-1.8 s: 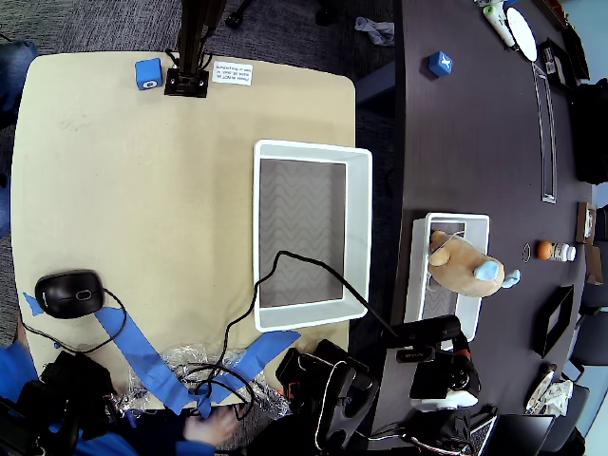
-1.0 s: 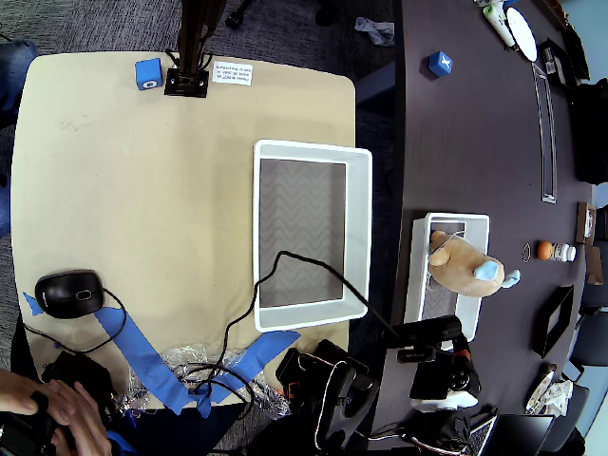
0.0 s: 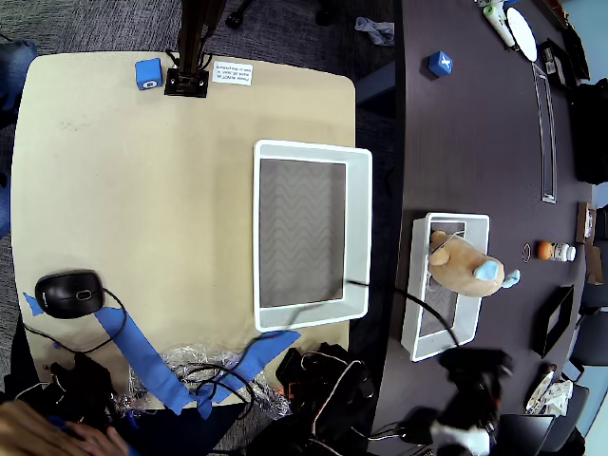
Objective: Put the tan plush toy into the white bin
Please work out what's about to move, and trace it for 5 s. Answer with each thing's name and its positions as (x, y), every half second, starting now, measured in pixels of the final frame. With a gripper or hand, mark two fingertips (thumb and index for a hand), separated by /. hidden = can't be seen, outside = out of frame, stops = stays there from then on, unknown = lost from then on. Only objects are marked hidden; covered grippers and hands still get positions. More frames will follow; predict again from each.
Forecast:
tan plush toy: (466, 266) (466, 266) (466, 266) (466, 266) (466, 266) (466, 267) (464, 270) (463, 276) (473, 273) (464, 259) (387, 256)
black robot gripper: (481, 361)/(489, 362) (501, 344)/(521, 344) (511, 315)/(547, 313) (488, 286)/(536, 278) (471, 276)/(525, 255) (456, 282)/(506, 253) (450, 287)/(486, 264) (453, 288)/(472, 277) (471, 289)/(488, 282) (468, 288)/(483, 283) (389, 279)/(401, 269)
hand on the left: (57, 454)/(91, 447) (55, 444)/(105, 427) (53, 431)/(118, 411) (73, 400)/(153, 359) (84, 344)/(168, 298) (89, 341)/(169, 304) (86, 355)/(148, 320) (67, 377)/(113, 346) (24, 401)/(76, 397) (4, 398)/(34, 381) (3, 382)/(22, 354)
hand on the right: (74, 450)/(68, 426) (96, 450)/(86, 414) (116, 447)/(105, 396) (142, 435)/(133, 376) (137, 413)/(143, 344) (135, 435)/(146, 369) (138, 442)/(141, 375) (123, 440)/(122, 376) (68, 432)/(60, 374) (15, 415)/(6, 361) (9, 393)/(12, 347)

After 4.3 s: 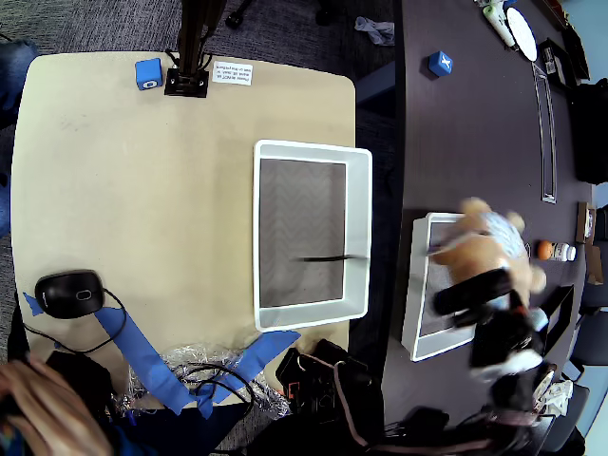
tan plush toy: (489, 259) (413, 257) (336, 255) (319, 256) (317, 252) (318, 252) stops
black robot gripper: (494, 291)/(510, 288) (415, 282)/(429, 274) (337, 273)/(347, 260) (319, 269)/(328, 254) (314, 270)/(348, 222) (360, 287)/(429, 240) (396, 295)/(466, 264) (425, 301)/(490, 286) (448, 305)/(509, 303) (448, 305)/(493, 299) (448, 305)/(463, 302)
hand on the left: (5, 404)/(38, 390) (3, 388)/(26, 363) (2, 372)/(14, 337) (2, 369)/(11, 331) (4, 389)/(17, 353) (3, 412)/(27, 379) (8, 411)/(37, 391) (15, 404)/(48, 400) (21, 399)/(57, 407) (30, 399)/(57, 407) (34, 397)/(55, 403)
hand on the right: (17, 423)/(5, 366) (11, 401)/(10, 351) (5, 379)/(15, 337) (4, 374)/(15, 334) (7, 394)/(18, 355) (23, 414)/(23, 368) (33, 421)/(30, 372) (42, 424)/(38, 375) (48, 427)/(44, 376) (48, 427)/(44, 375) (47, 427)/(47, 371)

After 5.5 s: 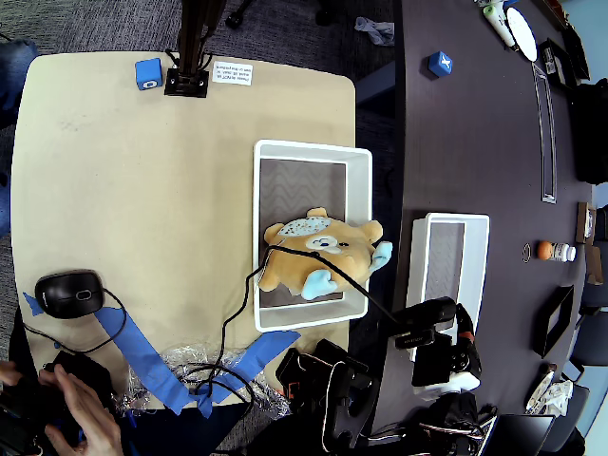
hand on the right: (47, 428)/(57, 366) (97, 424)/(116, 380) (147, 420)/(175, 394) (197, 415)/(234, 408) stops

